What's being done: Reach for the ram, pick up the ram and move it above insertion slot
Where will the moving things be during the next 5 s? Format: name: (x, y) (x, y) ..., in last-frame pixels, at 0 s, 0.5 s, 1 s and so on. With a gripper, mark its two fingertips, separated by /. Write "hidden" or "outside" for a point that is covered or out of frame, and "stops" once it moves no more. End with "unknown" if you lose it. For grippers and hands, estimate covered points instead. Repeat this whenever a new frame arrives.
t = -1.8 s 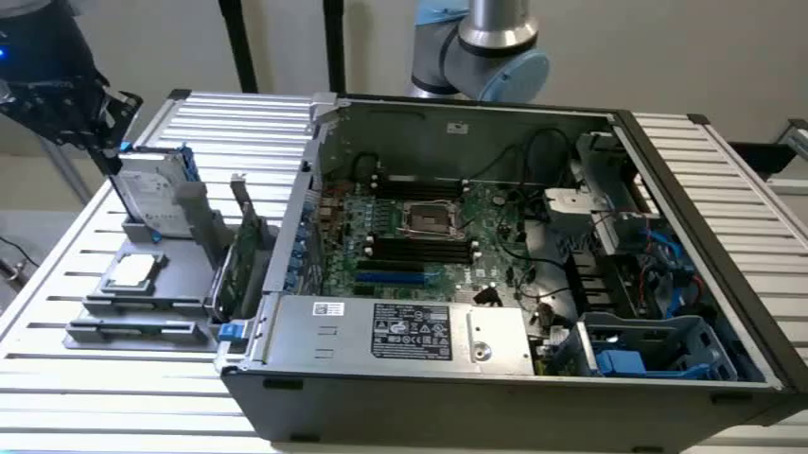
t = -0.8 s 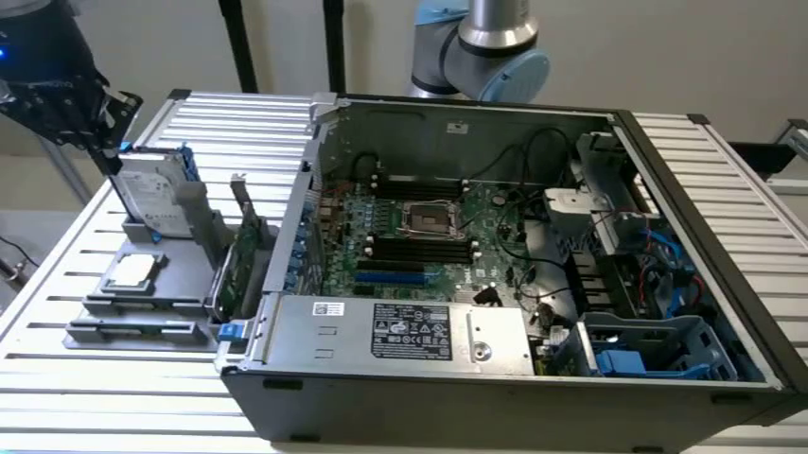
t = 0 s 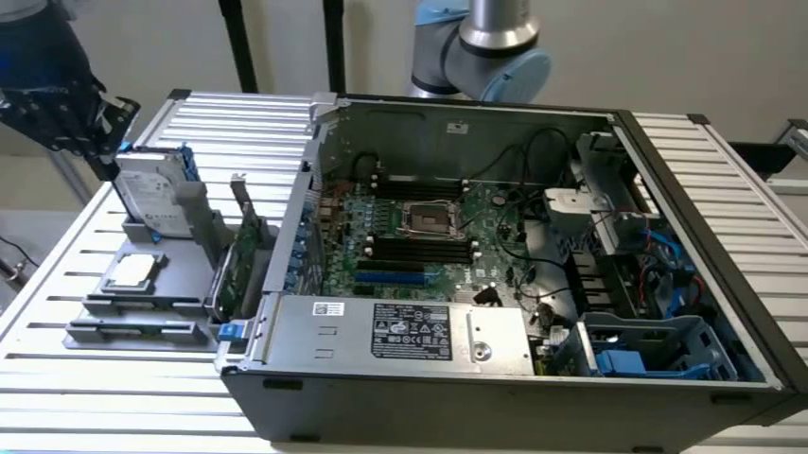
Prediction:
gripper: (110, 173)/(109, 173) (106, 187)/(105, 187) (104, 201)/(103, 201) (105, 213)/(104, 213) (104, 226)/(103, 226) (98, 243)/(97, 243) stops

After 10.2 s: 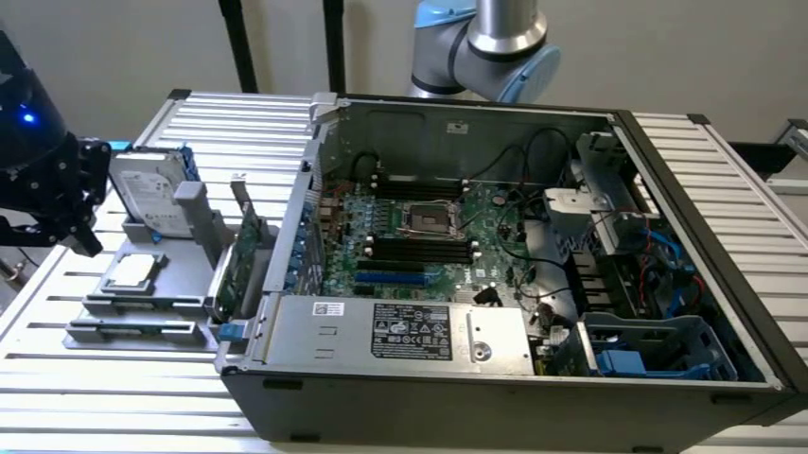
gripper: (92, 251)/(92, 252) (93, 252)/(93, 252) (94, 252)/(93, 252) (98, 247)/(89, 258) (104, 244)/(86, 266) (107, 250)/(90, 272) (110, 256)/(94, 278) (112, 263)/(97, 285) (114, 270)/(99, 292) (117, 276)/(102, 298) (119, 283)/(105, 304)

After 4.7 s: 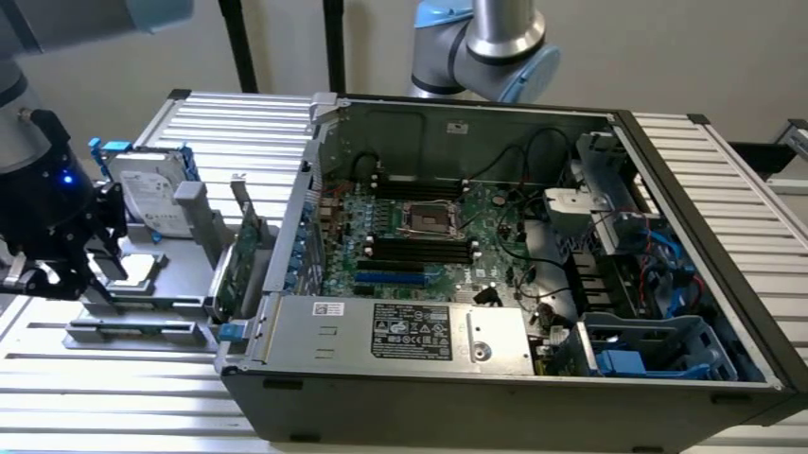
gripper: (118, 279)/(103, 301) (120, 285)/(106, 307) (123, 290)/(109, 312) (125, 296)/(112, 318) (127, 301)/(114, 323) (129, 306)/(117, 328) (130, 310)/(119, 332) (132, 313)/(120, 335) stops

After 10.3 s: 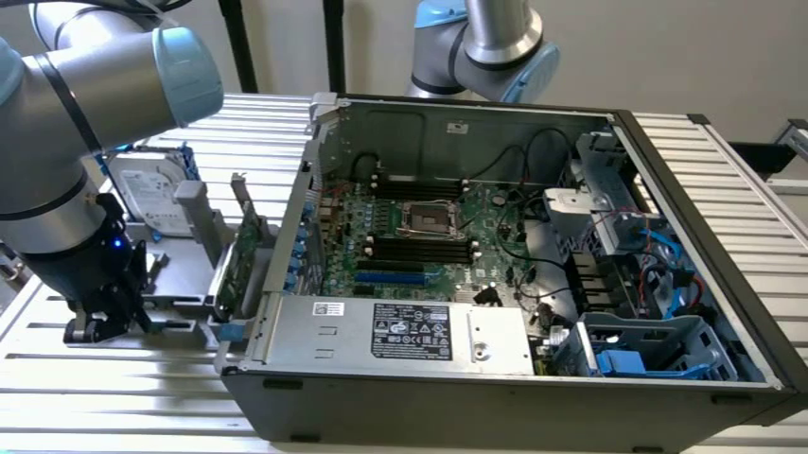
green RAM stick: (133, 328) (133, 328) (133, 328) (133, 328) (133, 328) (133, 327) (130, 324) (128, 320) (123, 313) (117, 303) (112, 292)
gripper: (139, 329)/(138, 332) (139, 329)/(138, 332) (139, 329)/(138, 332) (139, 329)/(138, 332) (139, 329)/(138, 332) (139, 329)/(138, 332) (138, 327)/(136, 330) (135, 324)/(134, 327) (131, 318)/(130, 321) (124, 307)/(122, 310) (117, 295)/(116, 299)

